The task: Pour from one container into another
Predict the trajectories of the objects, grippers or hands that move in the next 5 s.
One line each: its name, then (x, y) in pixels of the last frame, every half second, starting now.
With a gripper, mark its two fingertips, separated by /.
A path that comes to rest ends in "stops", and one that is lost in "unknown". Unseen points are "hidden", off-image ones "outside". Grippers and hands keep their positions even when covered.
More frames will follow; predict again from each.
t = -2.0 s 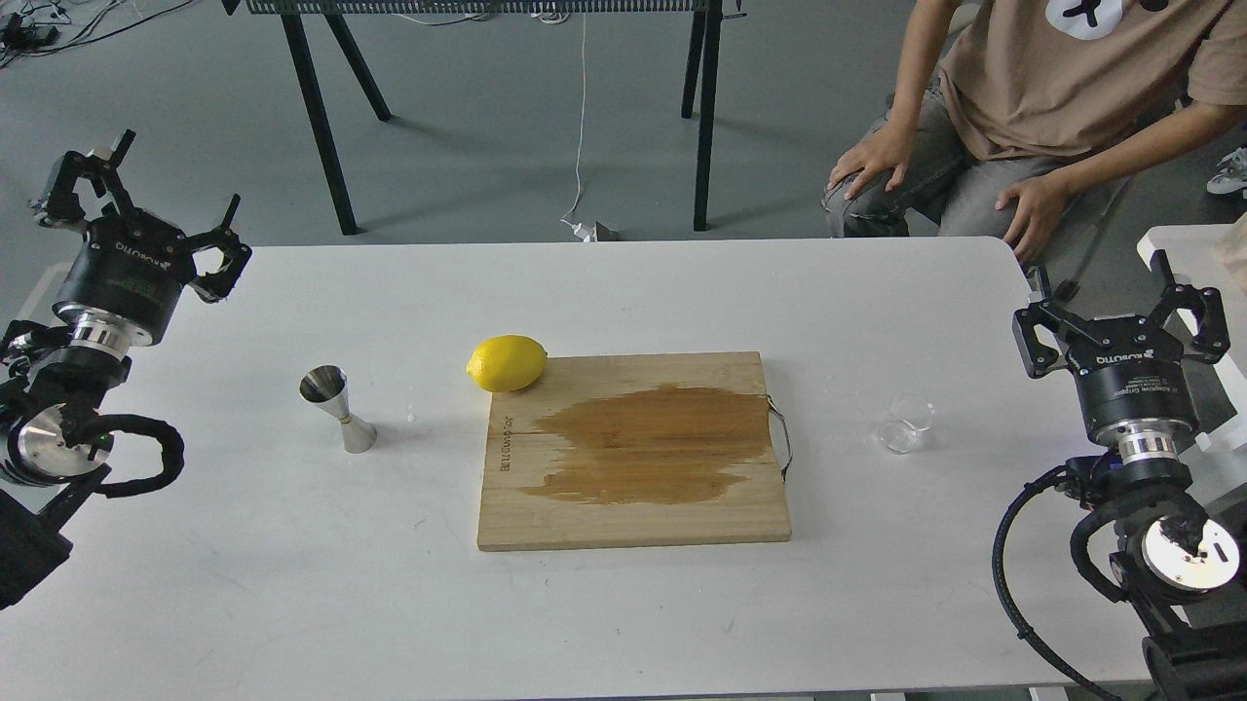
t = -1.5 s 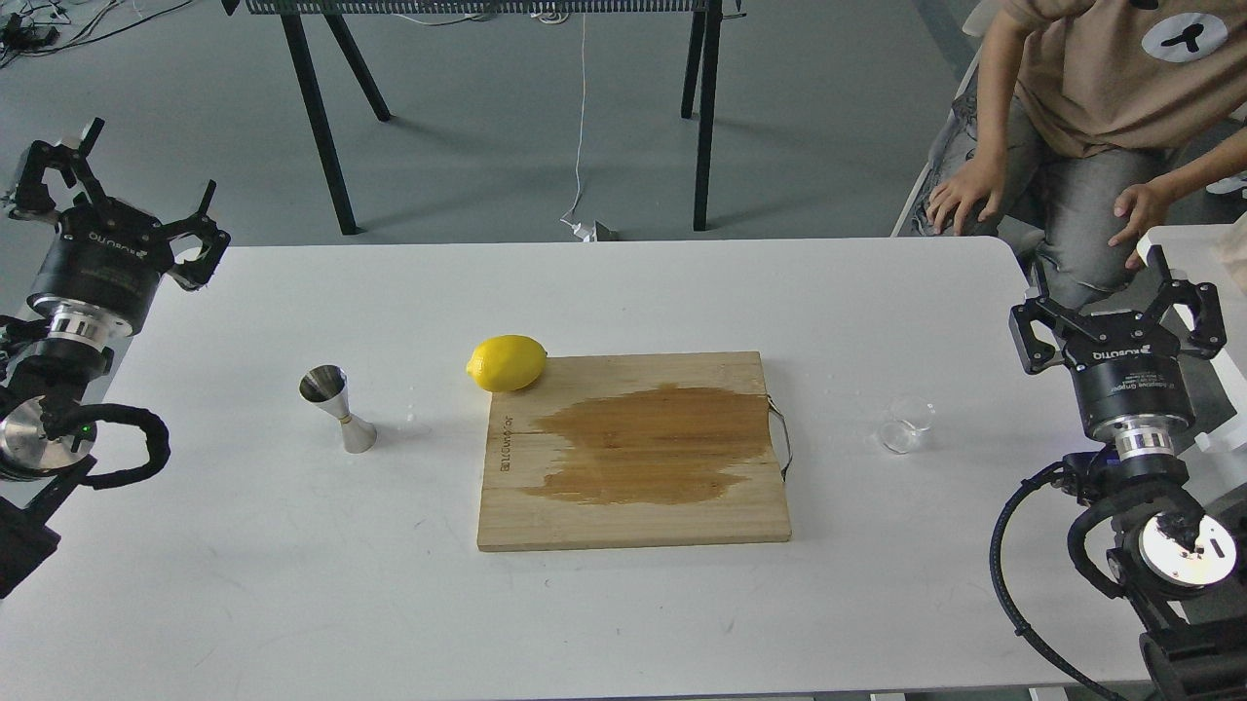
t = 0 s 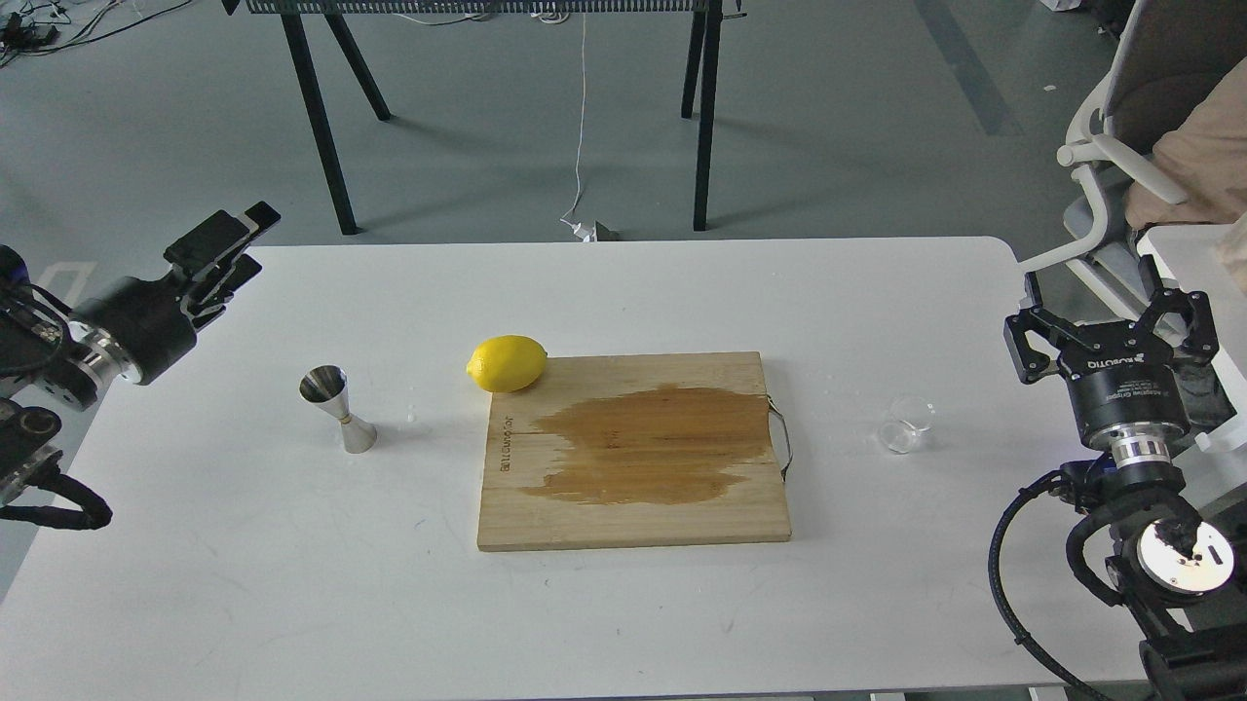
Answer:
steel jigger: (339, 409) (339, 409) (339, 409) (339, 409) (339, 409) (339, 409) (339, 409) (335, 384) (323, 303) (311, 221) (442, 185)
robot's left gripper: (271, 218)/(249, 260) (290, 283)/(234, 286) (322, 385)/(263, 379) (344, 426)/(284, 421) (353, 422)/(292, 419) (375, 409)/(315, 406) (385, 403)/(329, 402) (376, 404)/(347, 403) (362, 399)/(353, 398) (346, 280)/(337, 278) (556, 162)/(546, 159)
robot's right gripper: (1146, 259)/(1039, 274) (1140, 267)/(1034, 282) (1139, 275)/(1034, 290) stops

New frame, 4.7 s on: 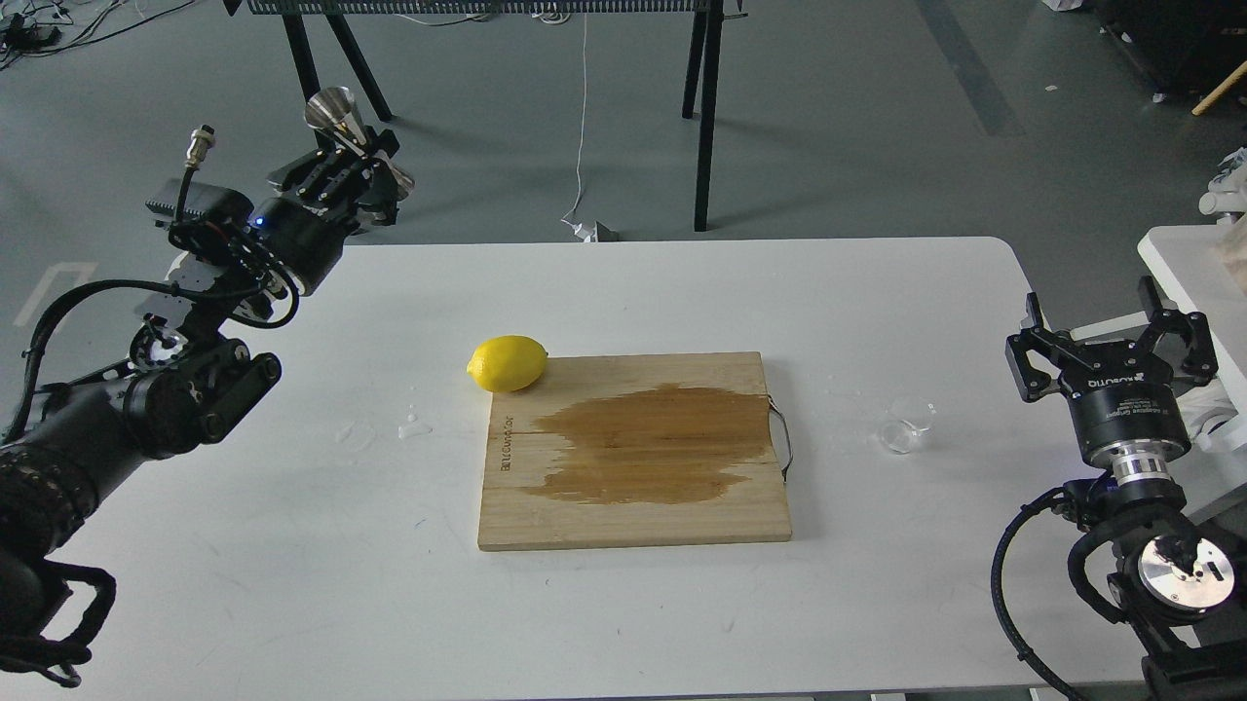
steel jigger: (359, 142) (526, 227) (625, 316) (638, 380) (641, 400) (638, 408) (627, 410) (625, 413) (628, 418) stops
robot's left gripper: (380, 145)/(370, 143) (653, 212)/(641, 207) (647, 335)/(637, 330) (678, 390)/(664, 383) (681, 398)/(659, 388) (676, 399)/(653, 388) (660, 399)/(638, 389) (660, 401)/(634, 389) (665, 411)/(621, 390) (666, 425)/(619, 403) (666, 431)/(618, 409)

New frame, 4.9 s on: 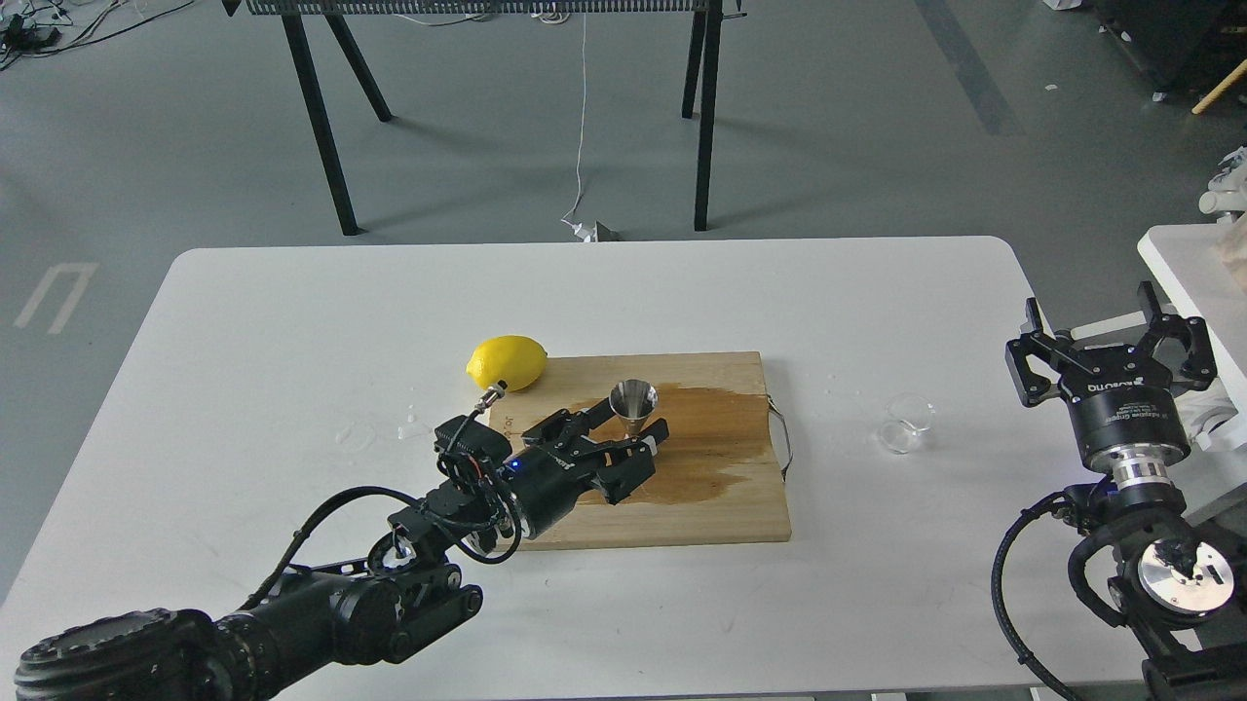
robot's left gripper: (666, 430)/(619, 408) (665, 440)/(618, 419) (664, 440)/(616, 419) (662, 443)/(614, 423) (649, 446)/(602, 427) (623, 445)/(577, 428) (548, 376)/(509, 379) (455, 251)/(478, 313) (333, 191)/(399, 251) (334, 196)/(399, 256) (328, 200)/(393, 260)
robot's right gripper: (1145, 286)/(1040, 299) (1144, 287)/(1039, 301) (1143, 287)/(1039, 301) (1143, 287)/(1039, 301) (1145, 287)/(1040, 301) (1144, 289)/(1040, 303) (1147, 289)/(1042, 302) (1147, 358)/(1047, 377) (1035, 406)/(949, 429) (979, 427)/(900, 442) (969, 443)/(893, 454)

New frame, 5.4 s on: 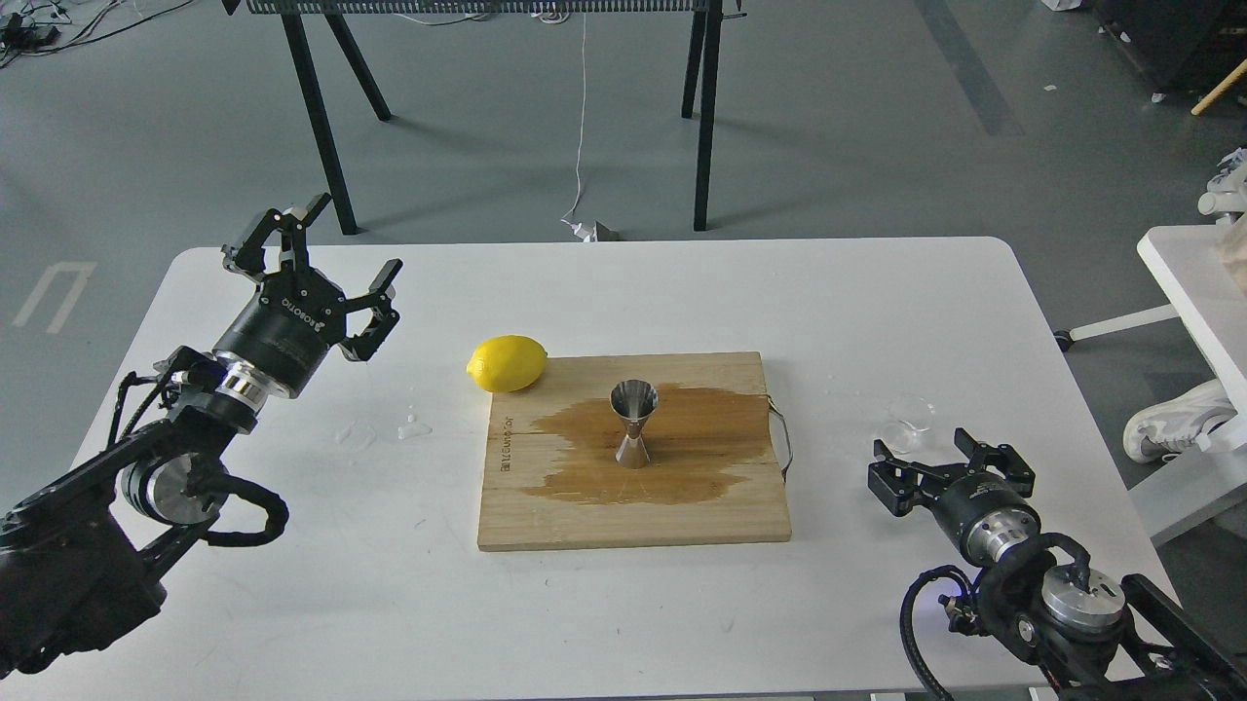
small clear glass cup: (908, 426) (908, 426) (908, 426) (908, 426) (911, 425) (914, 425) (897, 392) (822, 358) (752, 329) (700, 318) (664, 331)
robot's right gripper: (958, 434)/(884, 443) (951, 432)/(878, 441) (957, 424)/(886, 431) (946, 416)/(891, 422) (934, 415)/(895, 420) (928, 415)/(893, 419) (910, 380)/(875, 391) (843, 316)/(810, 340) (755, 284)/(734, 319) (711, 282)/(698, 319) (671, 296)/(663, 333)

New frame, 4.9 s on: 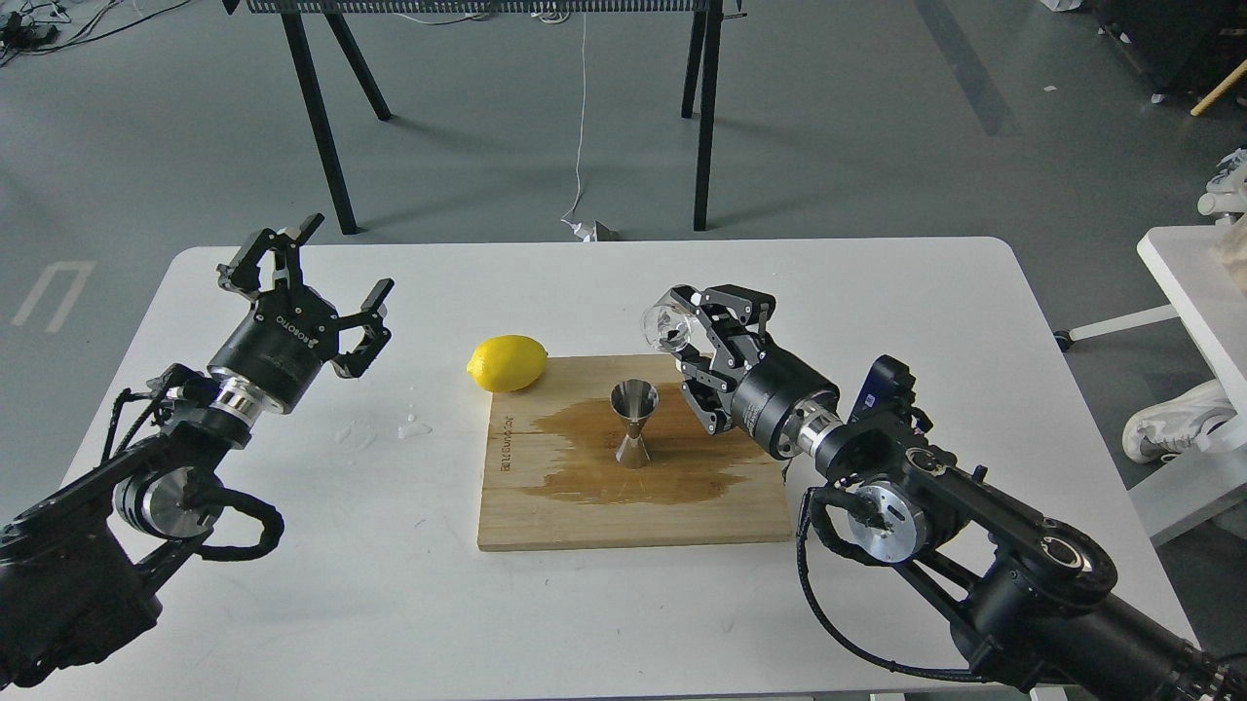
small clear glass cup: (670, 325) (651, 345) (645, 352) (639, 354) (633, 355) (631, 356) (641, 355) (647, 349) (641, 341) (676, 303) (781, 293)
robot's right gripper: (677, 292)/(668, 328) (656, 312)/(652, 347) (647, 321)/(648, 354) (635, 327)/(640, 358) (630, 328)/(637, 356) (625, 334)/(636, 361) (642, 333)/(653, 358) (639, 330)/(653, 353) (625, 330)/(641, 352) (679, 266)/(680, 299) (863, 246)/(829, 272)

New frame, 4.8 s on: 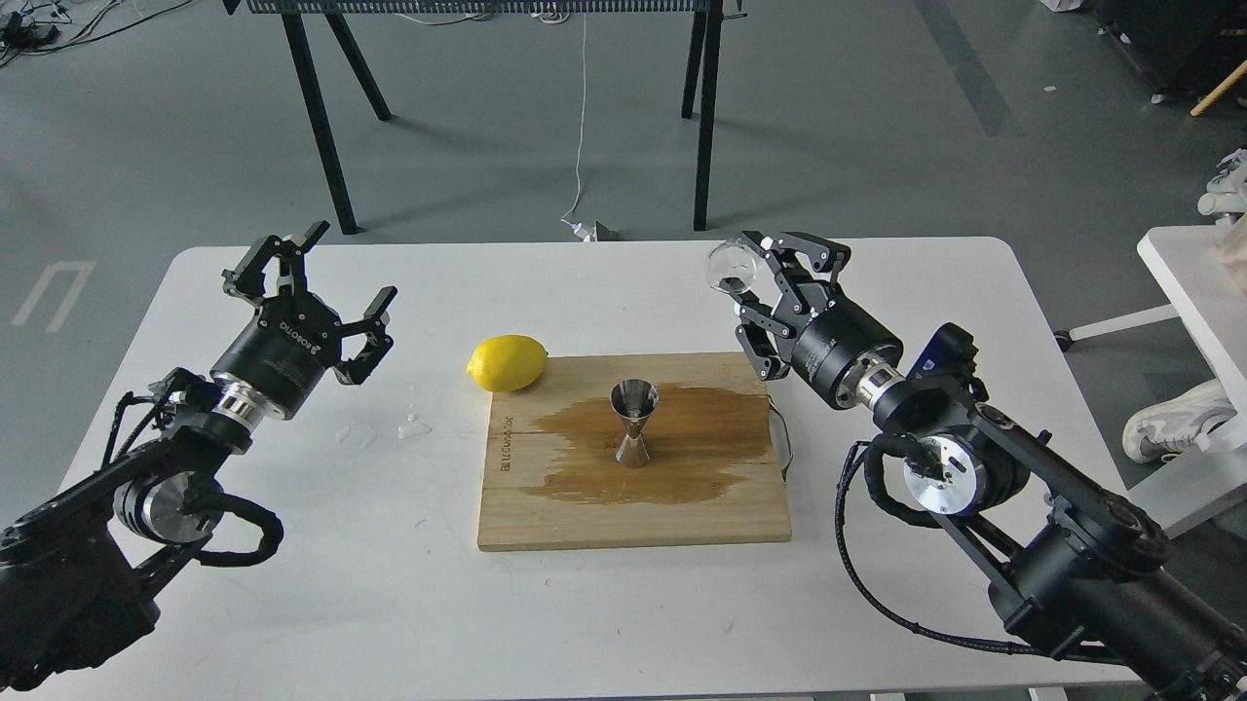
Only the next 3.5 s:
small clear glass cup: (735, 267) (861, 338) (948, 398) (925, 417) stops
robot's right gripper: (782, 235)/(759, 270) (968, 316)/(930, 322) (960, 401)/(926, 400) (947, 407)/(905, 407) (949, 408)/(891, 408) (980, 415)/(907, 413) (1013, 366)/(930, 376) (1025, 227)/(942, 283)

